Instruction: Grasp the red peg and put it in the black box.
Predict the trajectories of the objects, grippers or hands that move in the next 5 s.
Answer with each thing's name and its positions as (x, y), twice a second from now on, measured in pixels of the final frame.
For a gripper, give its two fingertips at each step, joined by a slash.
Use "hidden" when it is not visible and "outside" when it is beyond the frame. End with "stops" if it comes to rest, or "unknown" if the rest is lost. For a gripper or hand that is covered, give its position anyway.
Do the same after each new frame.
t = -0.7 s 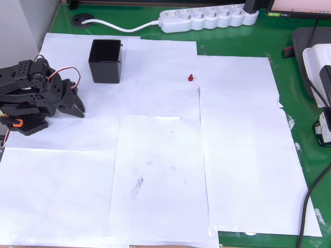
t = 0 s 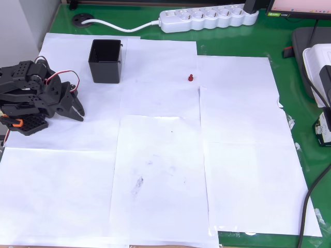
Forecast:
black robot gripper: (83, 120)/(84, 115) (103, 112)/(104, 107) (123, 104)/(123, 99) (140, 98)/(138, 94) (152, 96)/(150, 91) (171, 88)/(169, 84) (178, 85)/(174, 79) (181, 84)/(172, 72) (184, 85)/(173, 69) (187, 87)/(177, 69) (191, 86)/(180, 69)

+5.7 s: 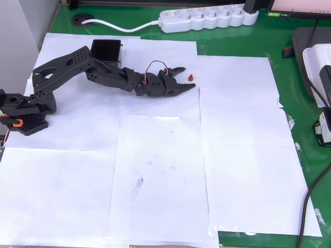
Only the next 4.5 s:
red peg: (191, 78) (192, 80) (192, 82) (192, 82) (186, 65) (160, 61) (129, 62) hidden hidden hidden
black robot gripper: (195, 85)/(185, 68) (195, 85)/(189, 74) (195, 85)/(193, 80) (195, 85)/(193, 80) (188, 68)/(187, 63) (161, 64)/(160, 59) (129, 63)/(128, 60) (109, 63)/(111, 59) (107, 84)/(107, 79) (104, 99)/(104, 94)

